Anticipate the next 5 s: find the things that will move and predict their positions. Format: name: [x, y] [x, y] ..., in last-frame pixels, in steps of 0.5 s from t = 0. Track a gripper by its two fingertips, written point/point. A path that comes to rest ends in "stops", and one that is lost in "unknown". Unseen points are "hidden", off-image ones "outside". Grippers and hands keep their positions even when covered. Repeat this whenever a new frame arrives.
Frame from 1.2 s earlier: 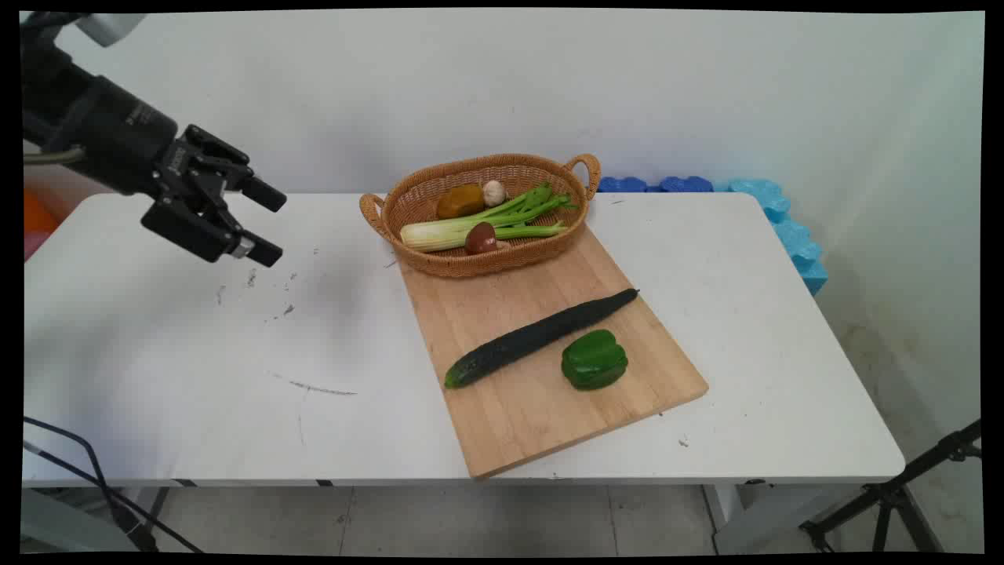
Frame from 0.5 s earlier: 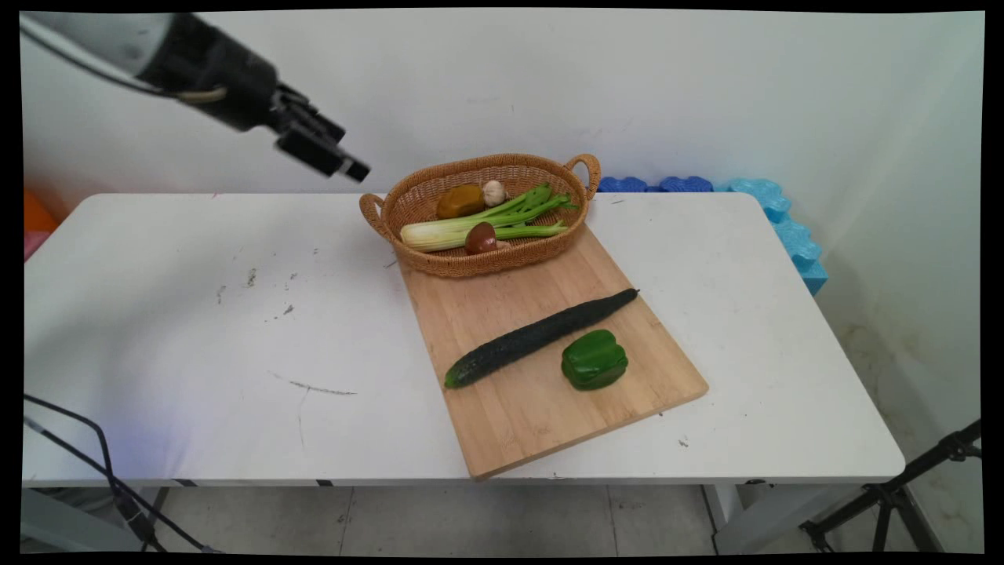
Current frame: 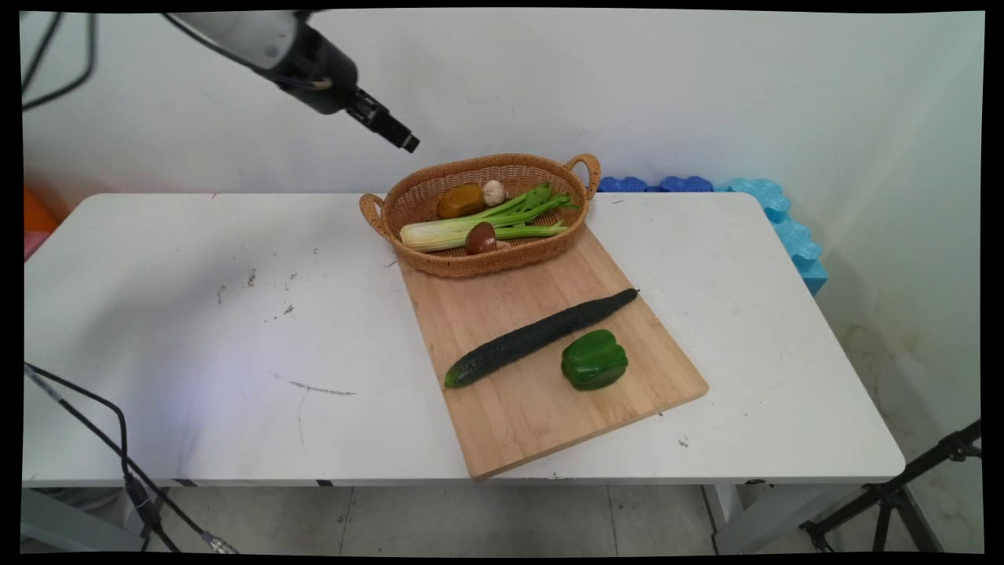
brown oval potato: [461, 202] [461, 202] [461, 202] [462, 203] [469, 194] [478, 168] [485, 155] [484, 199] [479, 260] [480, 296] [487, 312]
black two-finger gripper: [413, 149]/[416, 141] [442, 165]/[444, 154] [464, 193]/[465, 180] [479, 207]/[477, 194] [484, 200]/[480, 187] [492, 173]/[487, 160] [500, 162]/[493, 149] [501, 208]/[495, 192] [494, 271]/[487, 254] [494, 307]/[488, 290] [500, 326]/[492, 304]

